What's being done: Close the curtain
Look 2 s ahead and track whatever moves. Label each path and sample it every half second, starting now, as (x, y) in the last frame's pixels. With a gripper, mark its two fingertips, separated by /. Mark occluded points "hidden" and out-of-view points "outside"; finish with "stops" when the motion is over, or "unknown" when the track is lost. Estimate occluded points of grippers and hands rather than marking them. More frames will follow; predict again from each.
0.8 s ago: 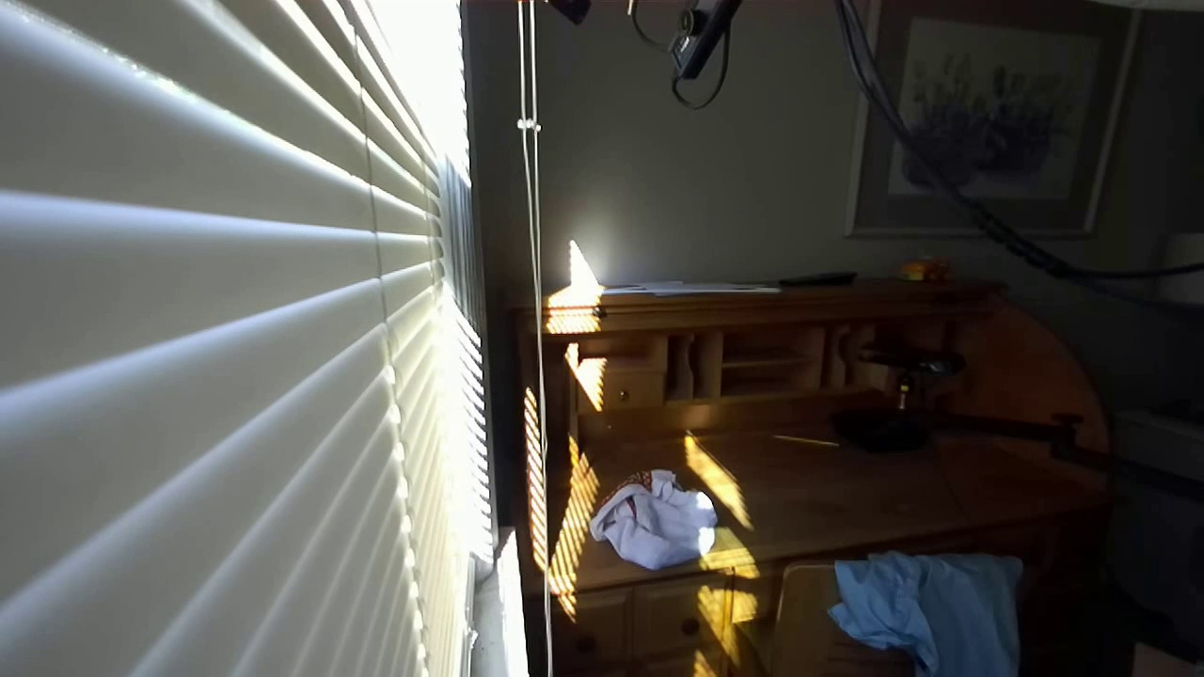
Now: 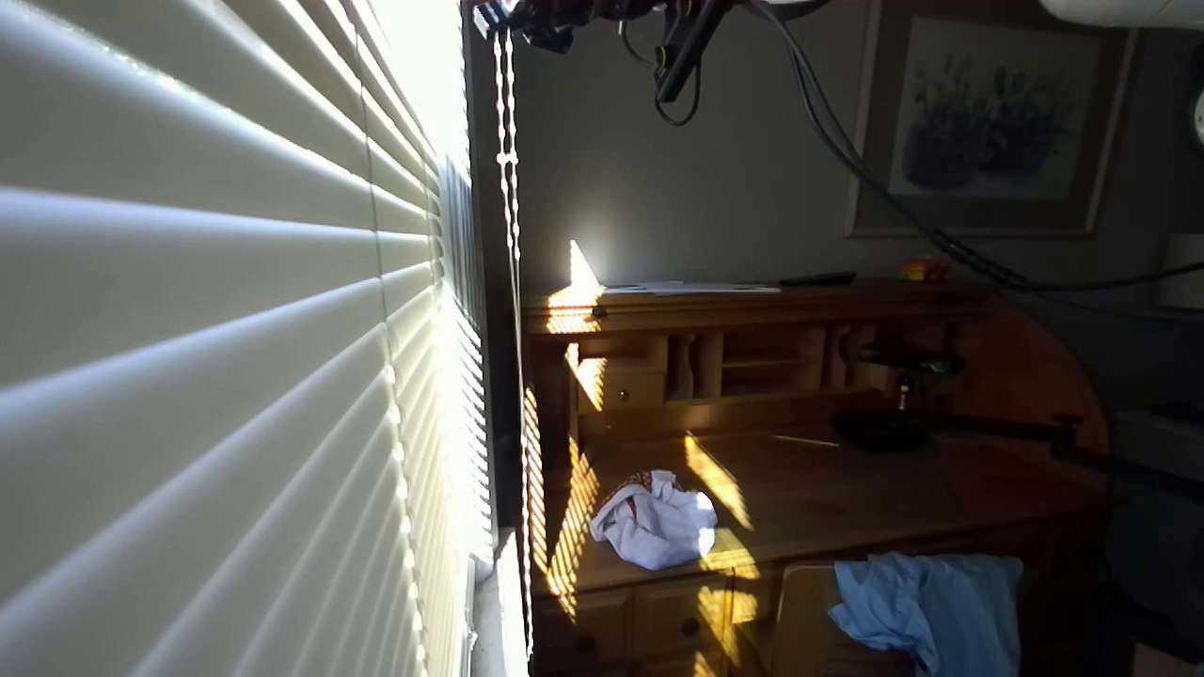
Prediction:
white blind cord: (515, 338) (510, 336) (504, 336) (489, 342) (476, 348)
robot gripper: (484, 28)/(532, 39) (494, 38)/(524, 76) (515, 58)/(532, 117) (607, 142)/(639, 188) (687, 214)/(732, 250)

